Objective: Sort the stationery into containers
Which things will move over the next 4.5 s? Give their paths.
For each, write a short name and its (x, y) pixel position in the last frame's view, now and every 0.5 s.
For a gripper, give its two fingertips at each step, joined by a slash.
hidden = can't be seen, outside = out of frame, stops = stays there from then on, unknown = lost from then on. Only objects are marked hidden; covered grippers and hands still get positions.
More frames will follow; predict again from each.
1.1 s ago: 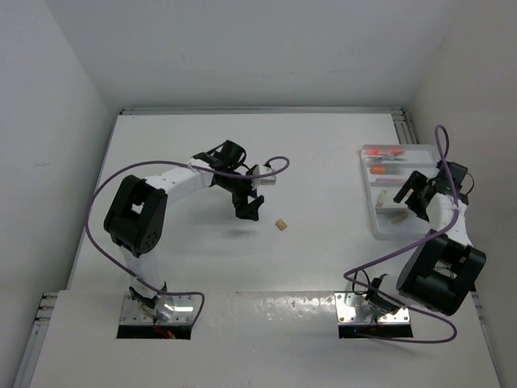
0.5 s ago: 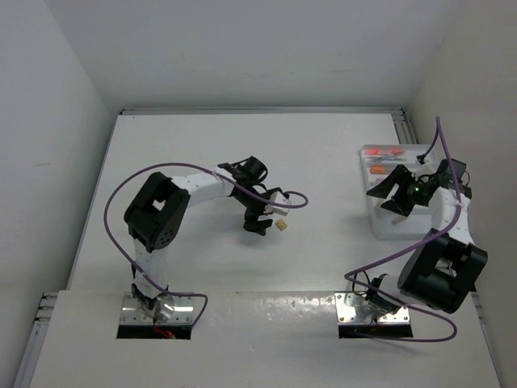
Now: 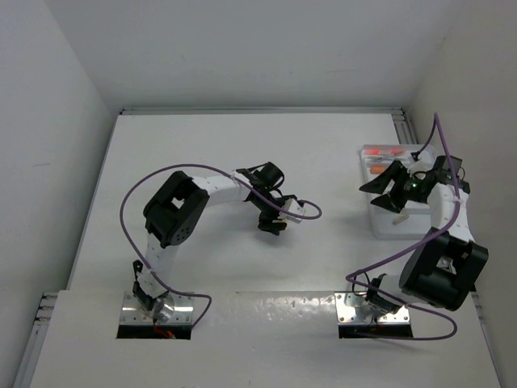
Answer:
small tan eraser: (281, 225) (283, 227) (283, 199) (288, 189) (292, 189) (294, 192) (340, 193) (400, 209) (426, 221) hidden
robot's left gripper: (286, 219)/(279, 235) (285, 226)/(283, 231) (283, 198)/(283, 205) (288, 186)/(290, 192) (293, 185)/(295, 191) (292, 188)/(294, 193) (268, 166)/(277, 182) (259, 168)/(269, 183) (258, 165)/(269, 180) (250, 163)/(265, 181)
robot's right gripper: (361, 189)/(370, 201) (355, 185)/(362, 198) (334, 174)/(342, 182) (311, 171)/(316, 178) (292, 182)/(297, 189) (289, 189)/(289, 190) (340, 180)/(341, 180) (400, 208)/(401, 208) (426, 221)/(427, 221) (417, 217)/(441, 215)

